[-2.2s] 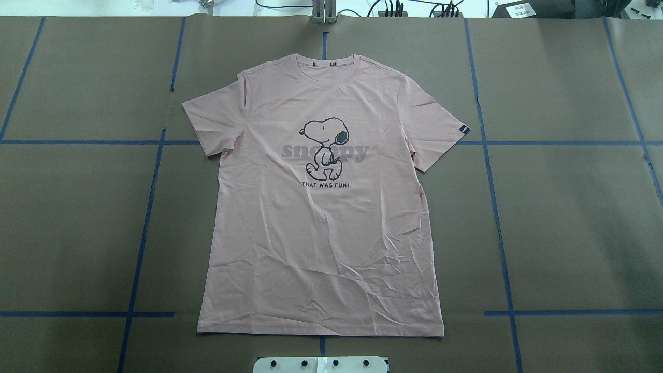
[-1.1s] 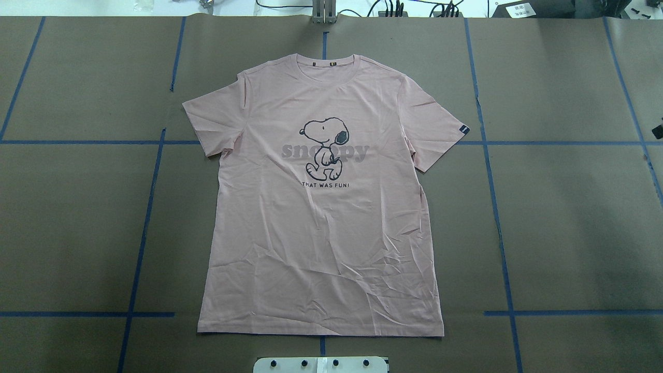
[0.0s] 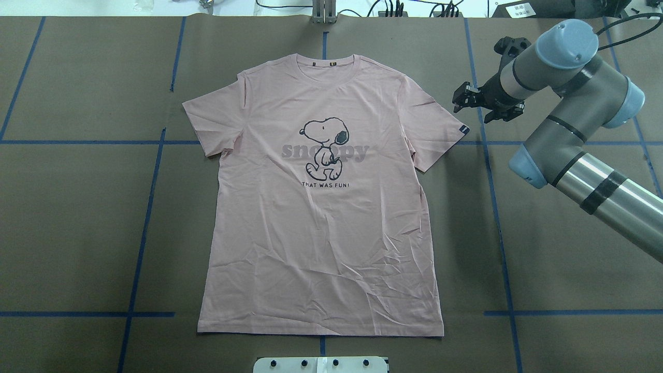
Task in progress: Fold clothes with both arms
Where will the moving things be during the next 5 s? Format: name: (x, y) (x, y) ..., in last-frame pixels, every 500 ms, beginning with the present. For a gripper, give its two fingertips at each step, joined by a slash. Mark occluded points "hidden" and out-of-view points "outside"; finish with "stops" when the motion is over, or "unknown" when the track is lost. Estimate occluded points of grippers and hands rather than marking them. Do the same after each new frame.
robot's right gripper: (456, 109)/(485, 119) (452, 121)/(476, 128) (458, 124)/(474, 129) (462, 127)/(469, 129) (465, 127)/(465, 127) (462, 124)/(462, 124) (459, 122)/(467, 124) (453, 121)/(474, 127) (455, 124)/(473, 130) (461, 128)/(462, 128) (446, 119)/(447, 119)

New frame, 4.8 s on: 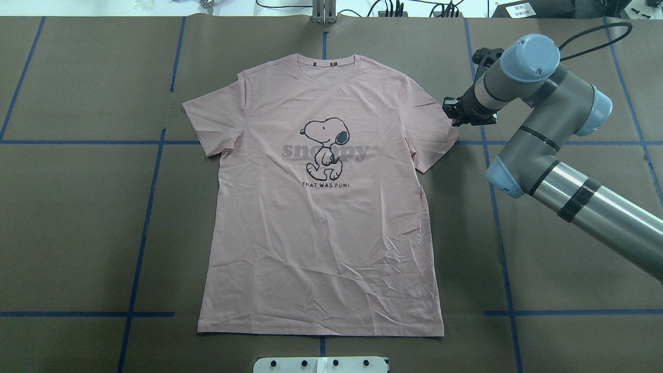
robot's left gripper: outside outside outside outside outside/(2, 90) (119, 88)/(155, 85) (160, 93)/(193, 92) (173, 100)/(200, 101) (179, 99)/(200, 100) (194, 96)/(194, 96) (218, 95)/(218, 95)
robot's right gripper: (454, 123)/(455, 123) (414, 108)/(415, 109) (381, 105)/(382, 105) (364, 102)/(385, 109) (360, 86)/(394, 99) (385, 93)/(420, 108) (393, 103)/(430, 118) (398, 110)/(435, 125) stops

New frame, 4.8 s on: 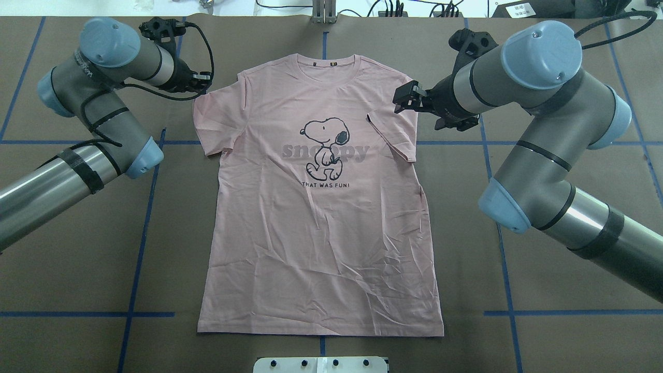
robot's left gripper: (206, 91)/(206, 91) (254, 101)/(254, 101) (265, 97)/(265, 97) (266, 89)/(266, 89) (259, 87)/(262, 87) (238, 94)/(261, 90) (223, 120)/(247, 116) (209, 134)/(232, 128) (207, 142)/(230, 137) stops
robot's right gripper: (398, 109)/(434, 125) (397, 110)/(434, 125) (397, 110)/(434, 125) (397, 111)/(433, 126) (396, 112)/(433, 127) (390, 115)/(427, 133) (368, 176)/(404, 198) (386, 244)/(423, 267) (399, 298)/(437, 323) (418, 317)/(449, 338) (422, 325)/(449, 342)

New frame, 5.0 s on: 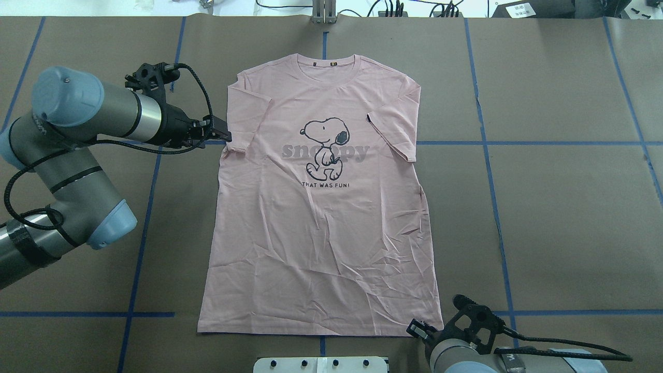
robot's left gripper: (206, 143)/(231, 137) (206, 142)/(230, 136) (207, 142)/(231, 134) (199, 182)/(224, 170) (188, 275)/(215, 259) (190, 314)/(216, 298) (192, 329)/(216, 314) (197, 334)/(218, 320) (207, 327)/(209, 326) (214, 327)/(215, 326) (210, 332)/(211, 331)
robot's right gripper: (422, 325)/(449, 342) (434, 330)/(440, 334) (436, 325)/(436, 326) (433, 315)/(433, 315) (429, 310)/(430, 311) (430, 308)/(431, 308) (430, 308)/(431, 308) (431, 306)/(431, 307) (431, 305)/(432, 306) (431, 305)/(432, 305) (443, 305)/(443, 306)

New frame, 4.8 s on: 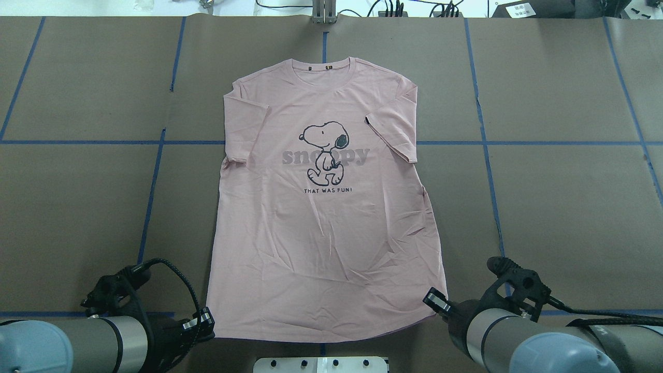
pink Snoopy T-shirt: (323, 204) (323, 202) (323, 186) (322, 155) (321, 143) (322, 139) (322, 134) (323, 131) stops
robot's left gripper: (212, 331)/(213, 330) (207, 328)/(208, 327) (207, 263)/(208, 262) (210, 153)/(211, 152) (211, 101)/(212, 101) (226, 93)/(227, 93) (229, 95)/(229, 95) (230, 91)/(231, 91) (224, 86)/(224, 86) stops
robot's right gripper: (439, 306)/(440, 307) (447, 302)/(447, 302) (444, 258)/(445, 258) (428, 160)/(428, 160) (420, 107)/(421, 107) (412, 93)/(413, 93) (415, 85)/(415, 85) (417, 81)/(418, 81) (414, 80)/(415, 80) (412, 78)/(412, 79) (407, 75)/(418, 81)

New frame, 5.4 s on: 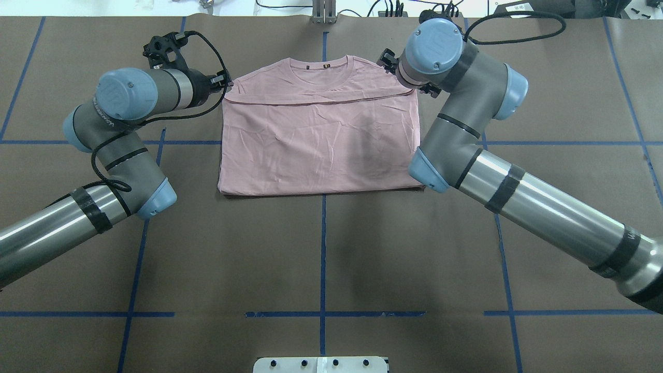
pink Snoopy T-shirt: (321, 128) (321, 128) (321, 128) (321, 128) (321, 128) (321, 128) (321, 128) (323, 132) (327, 137) (336, 153) (371, 210)
robot's left gripper: (220, 87)/(232, 82) (219, 93)/(241, 81) (215, 96)/(243, 80) (217, 92)/(244, 74) (218, 91)/(245, 73) (218, 90)/(245, 72) (217, 90)/(245, 72) (217, 89)/(245, 71) (216, 89)/(244, 71) (218, 88)/(245, 70) (220, 99)/(247, 78)
robot's right gripper: (391, 72)/(420, 89) (392, 116)/(423, 138) (397, 159)/(425, 179) (409, 169)/(432, 187) (417, 172)/(437, 187) (418, 174)/(434, 186) (417, 177)/(427, 184) (417, 178)/(424, 184) (420, 181)/(420, 181) (437, 230)/(437, 230) (444, 334)/(448, 336)

